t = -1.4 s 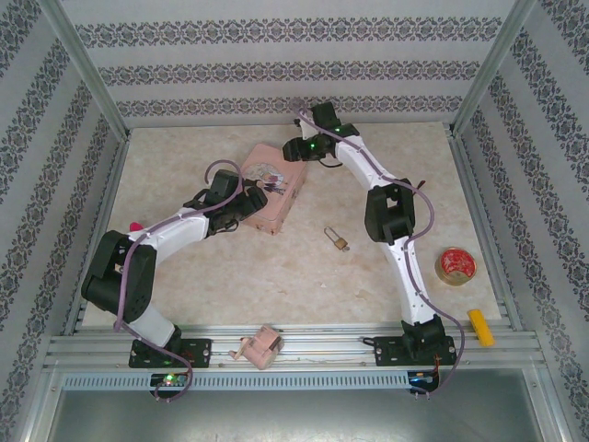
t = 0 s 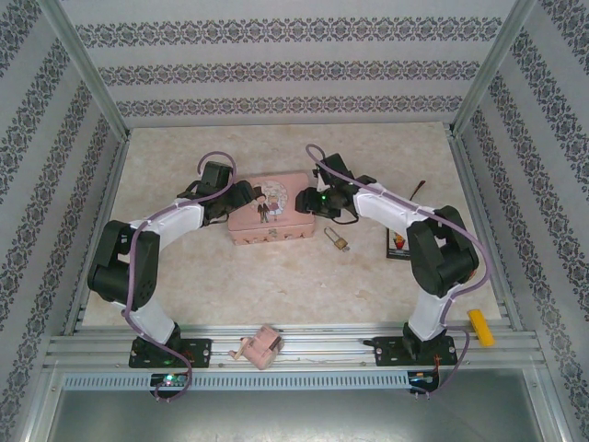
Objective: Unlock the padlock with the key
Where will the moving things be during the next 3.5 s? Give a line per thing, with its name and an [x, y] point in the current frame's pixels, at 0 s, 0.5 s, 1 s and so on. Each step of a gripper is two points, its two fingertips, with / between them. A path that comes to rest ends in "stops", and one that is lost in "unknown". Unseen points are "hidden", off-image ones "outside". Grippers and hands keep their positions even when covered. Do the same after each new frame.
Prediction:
robot's left gripper: [230, 204]/[249, 194] [228, 196]/[254, 184] [186, 196]/[218, 187] [150, 213]/[186, 206] [149, 217]/[182, 210] [166, 211]/[196, 207] [178, 208]/[208, 209] [180, 206]/[210, 208]
robot's right gripper: [298, 208]/[313, 211] [306, 206]/[327, 210] [353, 200]/[385, 205] [385, 201]/[420, 209] [397, 204]/[432, 211] [399, 199]/[432, 206] [392, 204]/[424, 208] [379, 201]/[408, 200]

